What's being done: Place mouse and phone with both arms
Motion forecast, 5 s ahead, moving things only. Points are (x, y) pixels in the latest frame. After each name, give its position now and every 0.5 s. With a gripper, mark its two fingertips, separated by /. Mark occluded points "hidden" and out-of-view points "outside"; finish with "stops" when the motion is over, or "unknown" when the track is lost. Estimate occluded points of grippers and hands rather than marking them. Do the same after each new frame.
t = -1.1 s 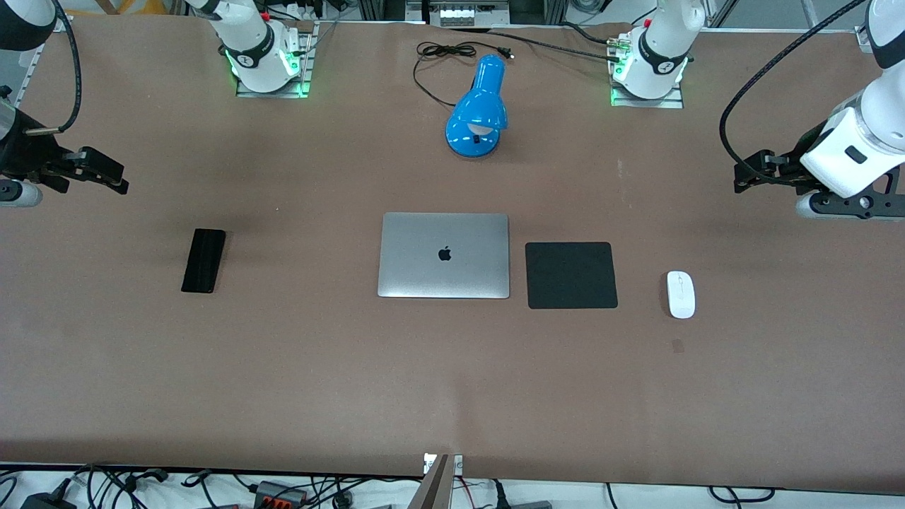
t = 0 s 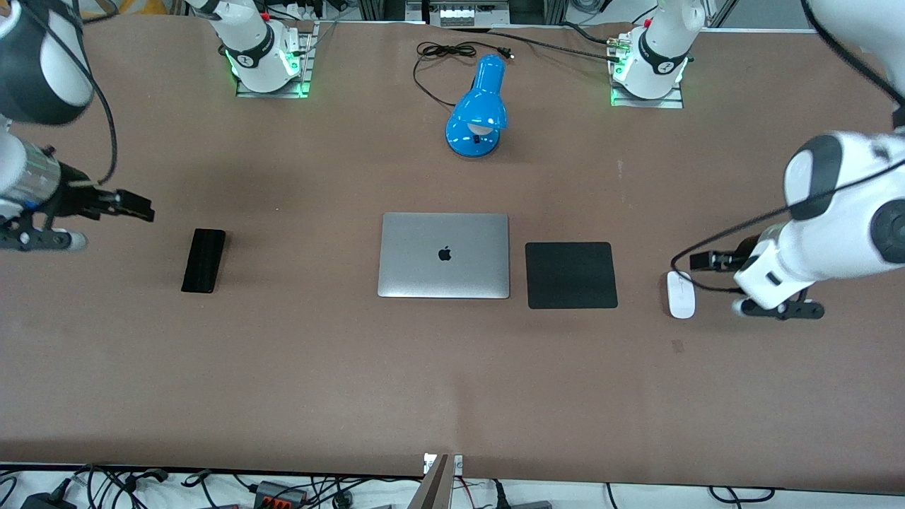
black phone: (204, 260) (204, 260) (204, 260) (204, 260) (204, 260) (208, 260) (238, 262) (298, 263) (323, 262) stops
white mouse: (680, 294) (680, 294) (680, 294) (680, 294) (676, 294) (646, 292) (593, 276) (575, 275) stops
robot's left gripper: (693, 265)/(740, 267) (670, 295)/(711, 298) (667, 297)/(704, 301) (663, 294)/(698, 298) (664, 296)/(688, 299) (632, 293)/(657, 297) (578, 276)/(602, 280) (561, 273)/(585, 278) (562, 274)/(585, 279) (564, 277)/(599, 283) (646, 267)/(693, 269)
robot's right gripper: (100, 214)/(149, 215) (139, 247)/(181, 249) (173, 258)/(209, 260) (180, 254)/(215, 257) (184, 259)/(218, 262) (188, 260)/(216, 262) (218, 265)/(248, 264) (285, 266)/(314, 263) (309, 263)/(338, 262) (306, 266)/(341, 265) (271, 270)/(312, 269)

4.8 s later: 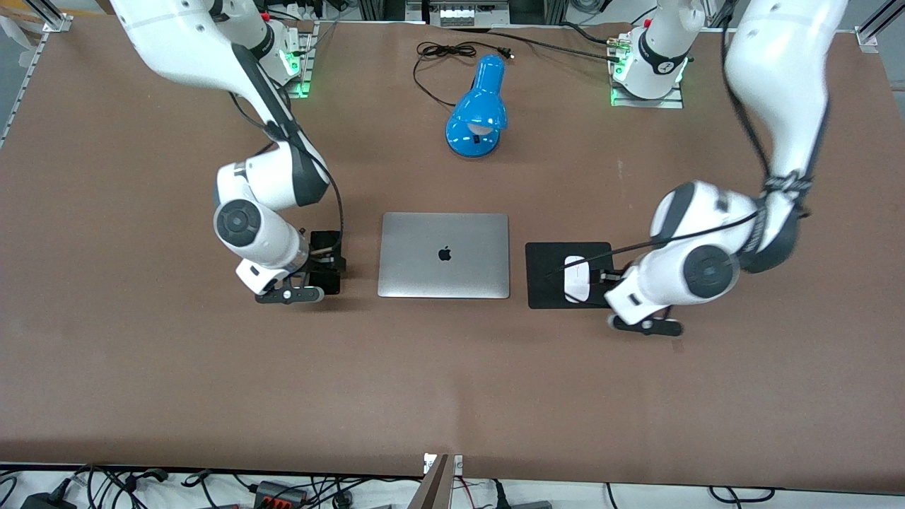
robot's left gripper: (598, 280)/(640, 284) (721, 245)/(775, 241) (723, 216)/(779, 211) (724, 207)/(781, 202) (736, 208)/(793, 202) (739, 207)/(795, 200) (733, 198)/(788, 191) (741, 199)/(796, 191) (730, 198)/(783, 191) stops
robot's right gripper: (296, 273)/(334, 271) (211, 258)/(257, 259) (112, 265)/(162, 266) (60, 251)/(114, 253) (43, 231)/(100, 233) (57, 204)/(113, 205) (53, 187)/(109, 187) stops

